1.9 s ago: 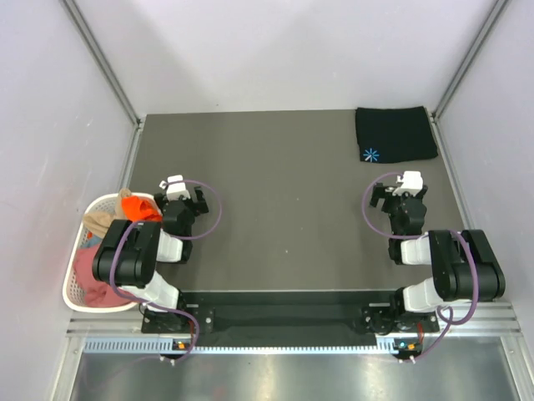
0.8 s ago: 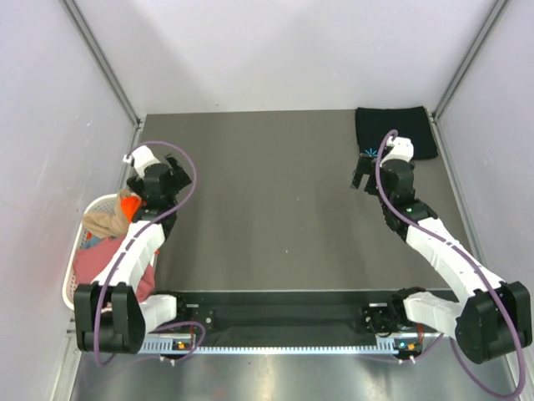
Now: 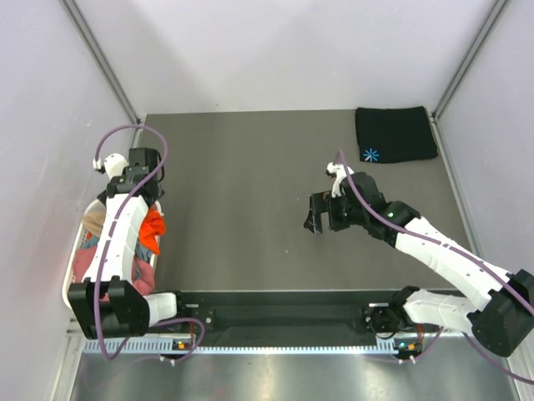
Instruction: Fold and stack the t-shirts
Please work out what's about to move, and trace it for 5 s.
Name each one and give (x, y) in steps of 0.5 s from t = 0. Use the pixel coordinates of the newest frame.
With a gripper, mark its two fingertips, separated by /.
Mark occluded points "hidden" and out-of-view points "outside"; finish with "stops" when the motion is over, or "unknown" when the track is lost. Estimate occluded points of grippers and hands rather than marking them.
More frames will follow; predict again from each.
orange t-shirt: (144, 226) (145, 226) (139, 193) (116, 166) (150, 147) (193, 149) (249, 223) (264, 230) stops
robot's left gripper: (123, 219)/(145, 200) (136, 223)/(144, 216) (117, 185)/(117, 185) (63, 119)/(63, 119) (133, 86)/(133, 86) (145, 66)/(145, 66) (245, 170)/(246, 169) (224, 182)/(248, 174) (230, 229)/(251, 226) (222, 213)/(250, 211) (229, 216)/(249, 214)
robot's right gripper: (306, 223)/(331, 217) (306, 225)/(332, 217) (307, 225)/(333, 216) (300, 222)/(325, 212) (296, 206)/(322, 196) (300, 196)/(328, 186) (310, 220)/(337, 209) (282, 226)/(306, 218) (297, 217)/(319, 216) (312, 212)/(335, 215) (312, 210)/(328, 213)

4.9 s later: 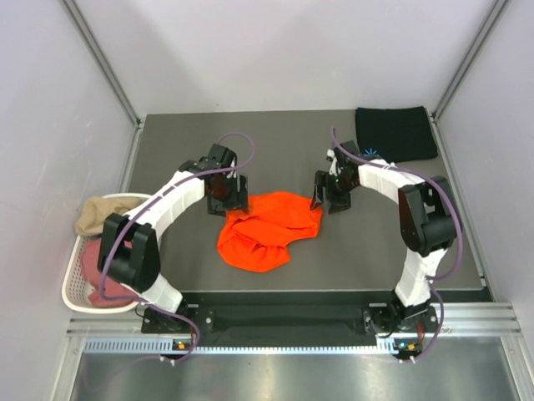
orange t-shirt: (264, 230) (264, 228) (262, 194) (277, 161) (310, 184) (332, 200) (335, 206) (335, 206) (334, 202) (328, 185) (319, 142)
robot's left gripper: (227, 215)/(248, 212) (243, 215)/(243, 215) (219, 143)/(219, 143) (167, 96)/(167, 96) (233, 161)/(244, 158) (248, 214)/(264, 209) (257, 203)/(271, 200) (264, 196)/(271, 193) (268, 190)/(268, 190) (258, 178)/(258, 178) (223, 119)/(223, 119)
robot's right gripper: (312, 209)/(329, 212) (313, 212)/(314, 213) (295, 133)/(295, 133) (311, 59)/(311, 59) (365, 148)/(365, 148) (406, 206)/(413, 210) (343, 183)/(364, 186) (314, 194)/(332, 192) (324, 194)/(329, 194) (339, 188)/(339, 188) (389, 69)/(390, 69)

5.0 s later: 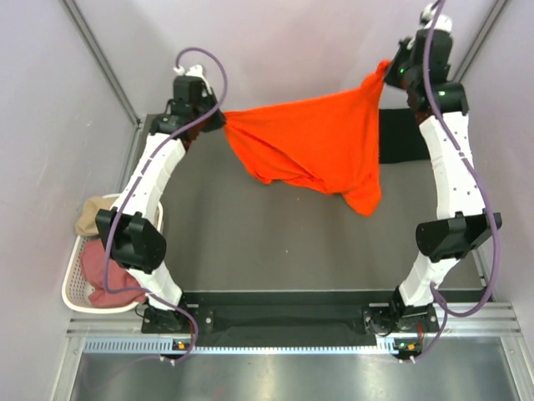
orange t-shirt: (319, 141) (314, 133) (312, 155) (306, 200) (301, 244) (300, 246) (300, 246) (301, 242) (290, 204) (281, 173) (281, 173)
robot's left gripper: (223, 119)/(223, 119) (195, 70)/(195, 70) (176, 162)/(176, 162) (172, 230)/(191, 220) (217, 229)/(230, 220) (219, 245)/(238, 234) (213, 218)/(234, 209) (225, 225)/(225, 225) (209, 172)/(210, 172) (197, 180)/(214, 174) (209, 187)/(226, 183)
robot's right gripper: (390, 68)/(390, 69) (411, 40)/(411, 40) (416, 142)/(416, 142) (365, 246)/(369, 247) (345, 240)/(357, 245) (327, 223)/(350, 224) (333, 213)/(359, 211) (340, 215)/(348, 215) (326, 157)/(326, 157) (322, 163)/(344, 162) (348, 196)/(369, 198)

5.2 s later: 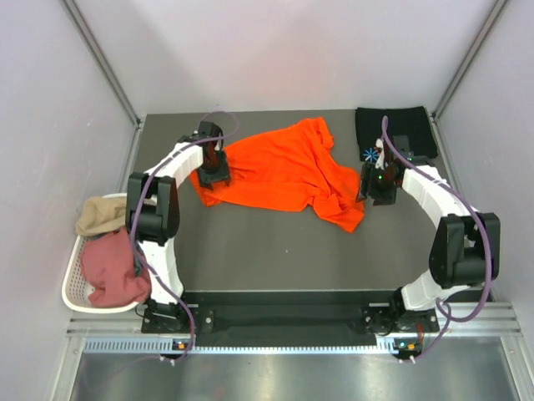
robot's left gripper: (213, 188)/(227, 185) (222, 190)/(222, 190) (225, 215)/(225, 215) (215, 228)/(226, 224) (209, 225)/(221, 221) (201, 227)/(211, 223) (200, 227)/(210, 223) (210, 227)/(220, 221) (214, 227)/(221, 223) (215, 226)/(215, 226) (221, 238)/(221, 238)
robot's right gripper: (358, 201)/(373, 204) (357, 217)/(368, 221) (357, 218)/(358, 218) (330, 261)/(342, 260) (342, 237)/(351, 240) (343, 215)/(352, 218) (314, 204)/(329, 206) (314, 210)/(329, 211) (316, 215)/(331, 215) (322, 223)/(334, 223) (330, 245)/(336, 247)

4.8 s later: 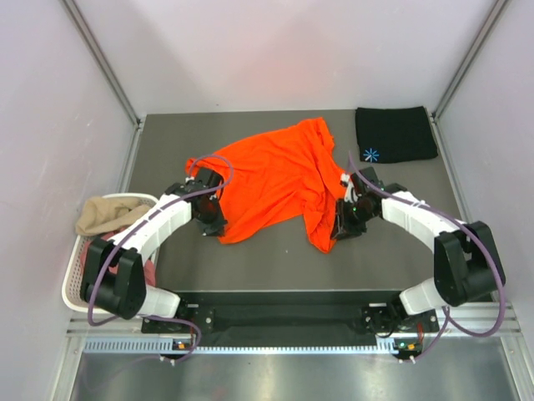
robot's right gripper: (332, 237)/(337, 238) (324, 245)/(331, 247) (315, 239)/(320, 240) (306, 259)/(315, 256) (323, 254)/(330, 256) (325, 255)/(330, 266) (329, 257)/(331, 267) (320, 256)/(322, 265) (316, 254)/(317, 259) (316, 250)/(316, 250) (359, 214)/(359, 215)

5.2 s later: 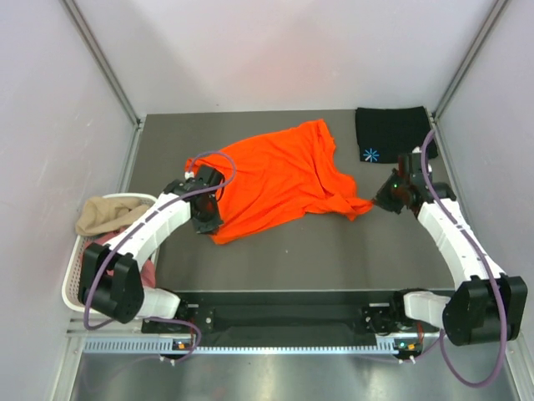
orange t-shirt: (275, 180) (277, 186) (277, 186) (277, 186) (277, 186) (277, 186) (277, 186) (278, 183) (281, 177) (284, 179) (279, 191)
robot's left gripper: (214, 233)/(214, 233) (220, 256)/(223, 255) (215, 246)/(225, 239) (223, 248)/(230, 238) (220, 252)/(224, 240) (219, 253)/(221, 244) (221, 251)/(222, 244) (219, 234)/(219, 234) (205, 201)/(205, 201) (222, 249)/(223, 249) (223, 259)/(233, 254)
robot's right gripper: (375, 201)/(375, 201) (395, 199)/(395, 199) (393, 203)/(393, 203) (389, 203)/(389, 203) (387, 203)/(387, 203) (387, 203)/(387, 203) (387, 203)/(387, 203) (390, 199)/(390, 199) (392, 155)/(392, 155) (389, 178)/(389, 178) (387, 181)/(387, 181)

